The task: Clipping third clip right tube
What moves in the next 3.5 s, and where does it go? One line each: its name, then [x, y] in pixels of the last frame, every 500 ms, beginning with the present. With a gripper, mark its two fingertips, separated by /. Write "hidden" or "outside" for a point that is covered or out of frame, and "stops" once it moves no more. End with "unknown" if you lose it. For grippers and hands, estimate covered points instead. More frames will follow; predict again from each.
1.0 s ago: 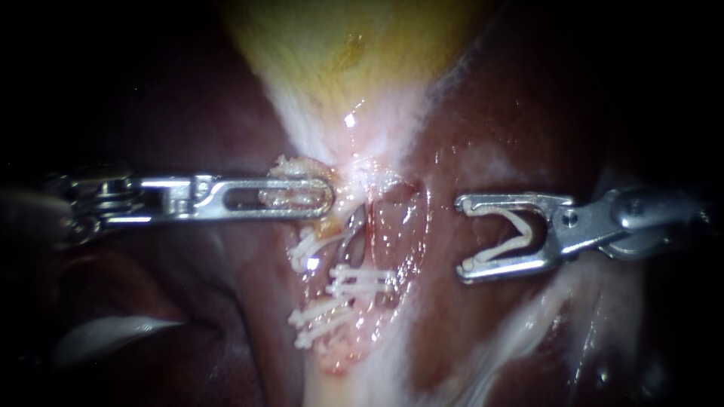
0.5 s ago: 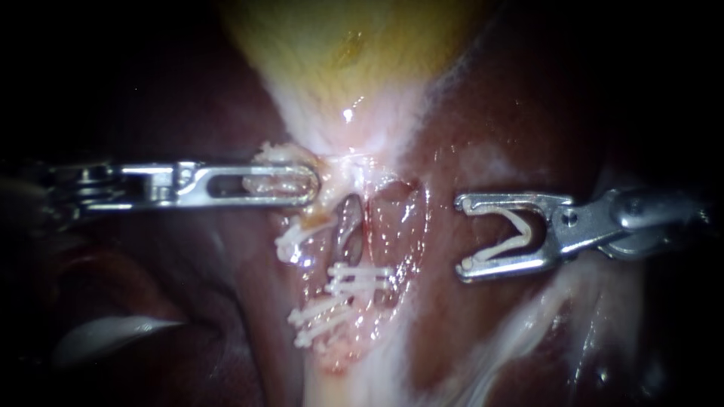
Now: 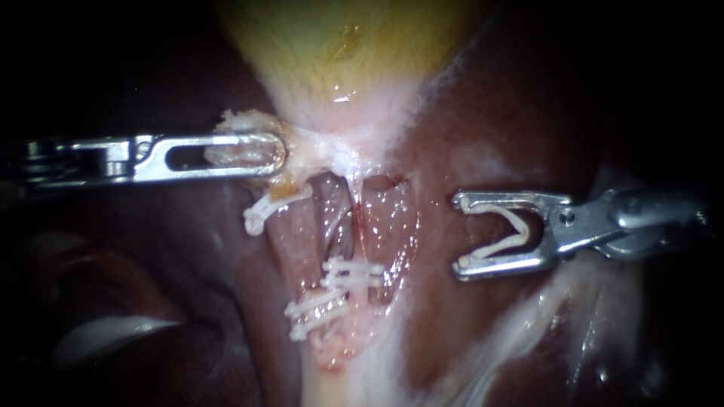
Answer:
white surgical clip: [494, 233] [450, 230] [380, 217] [353, 224] [352, 220] [354, 198] [357, 194] [360, 194]
right gripper: [455, 200]/[456, 271] [415, 201]/[413, 263] [356, 190]/[337, 242] [321, 203]/[314, 251] [316, 202]/[314, 244] [315, 181]/[314, 221] [317, 183]/[317, 212] [320, 192]/[321, 207]

